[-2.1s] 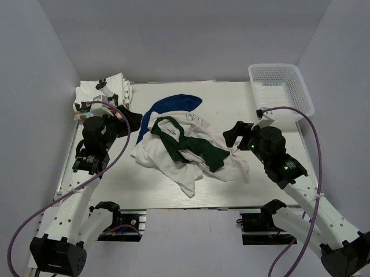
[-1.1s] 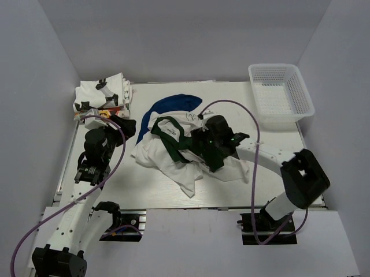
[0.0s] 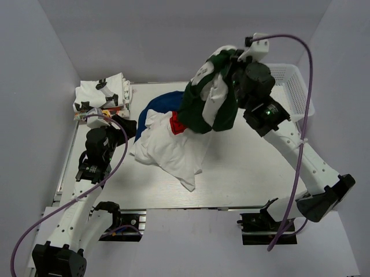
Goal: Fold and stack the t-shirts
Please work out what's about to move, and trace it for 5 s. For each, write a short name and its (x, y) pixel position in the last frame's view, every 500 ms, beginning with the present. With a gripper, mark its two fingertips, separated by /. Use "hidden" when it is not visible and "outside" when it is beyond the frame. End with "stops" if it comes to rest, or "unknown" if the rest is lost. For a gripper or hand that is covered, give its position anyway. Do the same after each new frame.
green and white t-shirt: (210, 92) (274, 52) (301, 68) (280, 98) (281, 99) (281, 99) (281, 99) (281, 99) (281, 99) (281, 99) (282, 103)
white t-shirt with red print: (172, 146) (172, 146) (172, 146) (172, 146) (172, 146) (172, 139) (182, 118) (254, 54) (275, 73) (277, 88) (279, 89)
robot's left gripper: (119, 129)/(135, 121) (119, 128)/(135, 119) (123, 128)/(140, 120) (121, 129)/(138, 121) (120, 135)/(136, 125) (119, 137)/(135, 127) (117, 136)/(133, 126) (121, 131)/(136, 121) (131, 128)/(147, 121) (153, 138)/(169, 134) (170, 143)/(171, 143)
robot's right gripper: (233, 56)/(233, 56) outside (284, 49)/(305, 51) (260, 60)/(281, 61) (173, 131)/(187, 123) (167, 137)/(169, 136) (187, 88)/(188, 88) (271, 19)/(273, 20) (283, 49)/(284, 50) (248, 62)/(266, 65) (235, 81)/(253, 82)

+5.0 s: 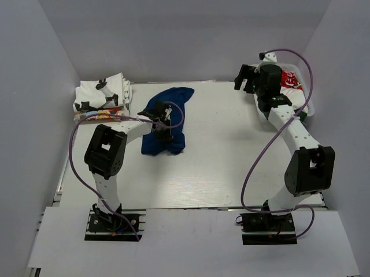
dark blue t-shirt: (166, 121) (169, 150) (166, 153) (166, 149) (187, 111) (186, 135) (183, 150) (183, 152) (187, 149) (201, 137) (208, 131)
robot's left gripper: (170, 142)/(171, 142) (160, 152)/(161, 152) (150, 154)/(151, 154) (149, 141)/(150, 141) (143, 111)/(144, 111) (152, 102)/(161, 101) (144, 148)/(163, 145) (160, 177)/(178, 177) (170, 172)/(170, 172) (166, 126)/(166, 126) (137, 104)/(137, 104)
robot's right gripper: (236, 78)/(254, 80) (198, 111)/(214, 109) (194, 137)/(209, 134) (201, 132)/(201, 132) (253, 78)/(253, 78) (256, 90)/(256, 90) (224, 128)/(242, 131) (209, 146)/(226, 145) (218, 146)/(218, 146) (244, 112)/(244, 112) (295, 92)/(295, 92)

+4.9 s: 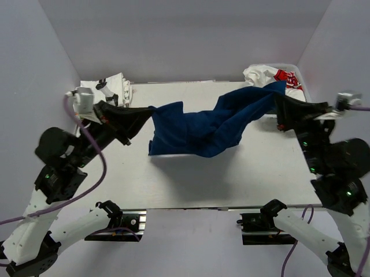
dark blue t-shirt: (209, 122) (204, 157) (202, 160) (201, 160) (198, 160) (191, 156) (186, 151) (187, 150) (188, 142) (186, 137) (184, 136)
robot's left gripper: (152, 109)/(152, 109) (102, 81)/(102, 81) (147, 100)/(157, 97) (150, 125)/(168, 120) (168, 153)/(184, 150) (160, 125)/(176, 119) (158, 109)/(174, 107) (139, 157)/(156, 151) (138, 129)/(154, 122) (138, 109)/(154, 104) (130, 125)/(147, 118)
robot's right gripper: (276, 92)/(276, 92) (319, 78)/(319, 78) (242, 95)/(244, 95) (222, 112)/(239, 111) (210, 125)/(226, 125) (211, 148)/(227, 152) (202, 139)/(219, 141) (198, 117)/(214, 119) (211, 121)/(226, 124) (216, 114)/(232, 116) (211, 150)/(228, 149)

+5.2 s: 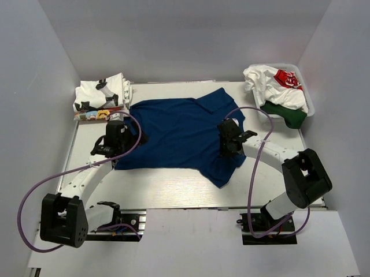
dark blue t-shirt: (183, 136) (183, 136) (184, 139) (185, 141) (186, 140) (187, 144) (190, 161) (190, 160) (191, 150) (193, 134) (193, 134)
robot's left gripper: (132, 145)/(147, 137) (130, 147)/(146, 138) (129, 149)/(145, 140) (128, 156)/(144, 146) (129, 159)/(145, 149) (129, 159)/(145, 148) (129, 161)/(145, 150) (133, 151)/(149, 142) (138, 129)/(153, 121) (134, 127)/(151, 119) (120, 167)/(134, 154)
robot's right gripper: (222, 154)/(225, 154) (227, 161)/(227, 161) (236, 175)/(247, 177) (215, 190)/(225, 185) (219, 186)/(221, 185) (213, 168)/(213, 168) (214, 204)/(229, 201) (222, 168)/(240, 169) (223, 136)/(238, 139) (222, 120)/(239, 120) (223, 147)/(241, 146)

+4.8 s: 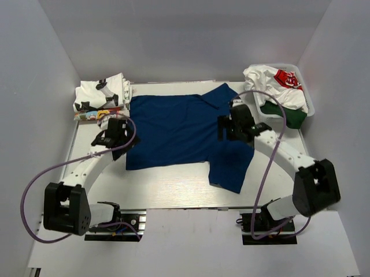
dark blue t-shirt: (193, 134) (193, 134) (193, 134) (193, 135) (193, 140) (193, 138) (193, 131) (192, 127) stops
robot's left gripper: (121, 153)/(136, 141) (122, 172)/(133, 161) (130, 164)/(130, 164) (130, 163)/(130, 163) (128, 168)/(128, 168) (131, 161)/(131, 161) (131, 142)/(131, 142) (128, 133)/(128, 133) (121, 133)/(135, 122) (125, 131)/(139, 120) (129, 136)/(143, 125)
robot's right gripper: (220, 135)/(238, 134) (226, 151)/(245, 151) (230, 166)/(249, 167) (230, 183)/(238, 183) (235, 192)/(235, 192) (225, 173)/(225, 173) (227, 139)/(227, 139) (235, 125)/(235, 125) (225, 110)/(240, 114) (218, 129)/(233, 132) (209, 124)/(222, 128)

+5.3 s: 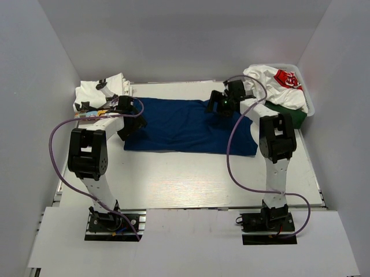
dark blue t-shirt: (191, 125) (191, 125) (193, 139) (194, 151) stops
robot's left gripper: (129, 137)/(144, 127) (134, 134)/(148, 123) (138, 141)/(152, 131) (130, 161)/(145, 149) (123, 133)/(138, 122) (124, 129)/(137, 120) (131, 124)/(131, 124) stops
robot's right gripper: (206, 111)/(219, 114) (217, 118)/(233, 121) (227, 144)/(242, 150) (237, 160)/(254, 167) (235, 135)/(252, 141) (232, 137)/(249, 143) (232, 125)/(248, 131) (233, 117)/(249, 123) (232, 117)/(247, 123) (237, 120)/(242, 121) (240, 121)/(240, 121)

